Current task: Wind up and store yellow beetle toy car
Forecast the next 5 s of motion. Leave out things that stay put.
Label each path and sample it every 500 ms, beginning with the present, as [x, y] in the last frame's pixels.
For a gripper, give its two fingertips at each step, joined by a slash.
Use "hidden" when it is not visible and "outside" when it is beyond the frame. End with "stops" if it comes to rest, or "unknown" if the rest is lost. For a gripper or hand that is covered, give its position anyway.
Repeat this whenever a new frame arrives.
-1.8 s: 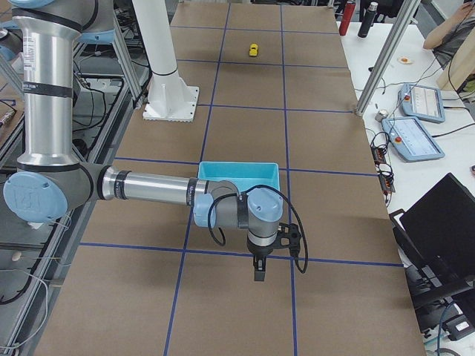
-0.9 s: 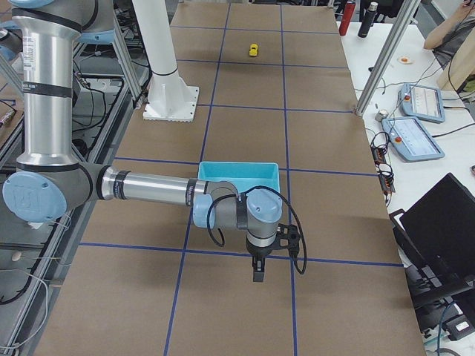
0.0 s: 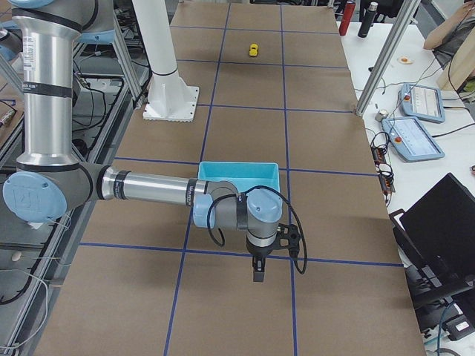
robot's left gripper: outside/[251, 3] [252, 4]/[248, 10] [247, 21]/[238, 24] [247, 34]/[233, 35] [246, 42]/[232, 42] [251, 42]/[237, 42] [254, 42]/[241, 42] [256, 43]/[243, 42] [258, 44]/[244, 43] [259, 46]/[246, 45] [259, 47]/[247, 46]

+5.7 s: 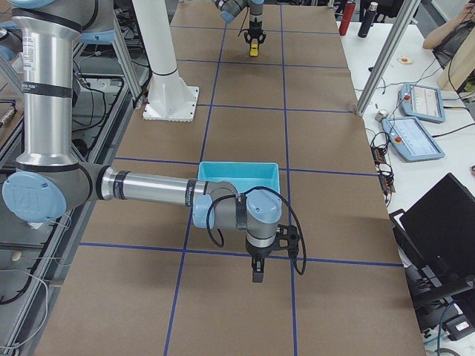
robot's left gripper: [257, 48]/[251, 48] [259, 48]/[253, 48] [261, 50]/[254, 50] [257, 57]/[251, 57] [255, 59]/[248, 58] [253, 59]/[247, 58] [252, 57]/[245, 56] [253, 55]/[247, 53] stops

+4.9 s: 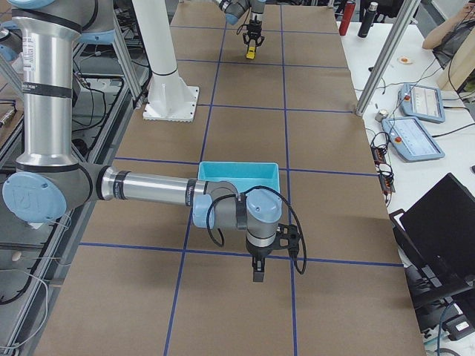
yellow beetle toy car: [251, 52] [247, 64] [244, 77] [235, 110] [227, 141] [225, 148] [224, 154] hidden hidden [224, 154] [224, 154]
robot's left gripper: [254, 52]/[247, 51] [259, 49]/[246, 47] [261, 46]/[248, 45] [265, 41]/[252, 40] [272, 27]/[259, 28] [273, 10]/[263, 14] outside/[267, 4] outside/[269, 1] outside/[269, 2] outside/[267, 3] outside/[265, 3]
robot's right gripper: [257, 250]/[257, 277] [258, 250]/[257, 277] [258, 250]/[257, 277] [257, 250]/[257, 277] [257, 250]/[257, 277] [258, 250]/[257, 277] [265, 230]/[267, 255] [266, 186]/[276, 206] [265, 158]/[279, 174] [255, 141]/[271, 153] [233, 128]/[250, 137]

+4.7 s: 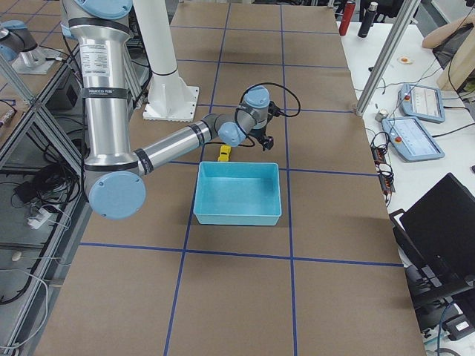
robot's right gripper: [245, 136]/[262, 147] [228, 124]/[244, 132] [241, 127]/[258, 134] [242, 122]/[261, 128] [218, 124]/[236, 129] [216, 137]/[235, 138] [221, 144]/[239, 145] [216, 143]/[234, 146] [216, 147]/[234, 150] [215, 148]/[232, 152] [221, 152]/[229, 153]

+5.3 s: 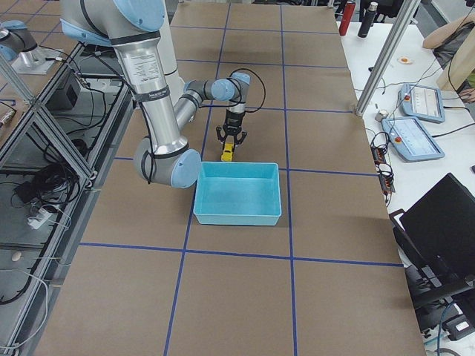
yellow beetle toy car: [228, 152] [239, 147] [242, 157] [242, 174] [245, 182] [247, 188] [248, 189] [248, 190] hidden hidden hidden
robot's right gripper: [223, 150]/[232, 151] [233, 142]/[242, 144] [243, 148]/[253, 150] [235, 175]/[245, 175] [239, 184]/[251, 185] [242, 184]/[264, 185] [257, 185]/[275, 197] [266, 210]/[267, 232] [268, 235]/[264, 261] [266, 240]/[264, 267] [257, 243]/[254, 270]

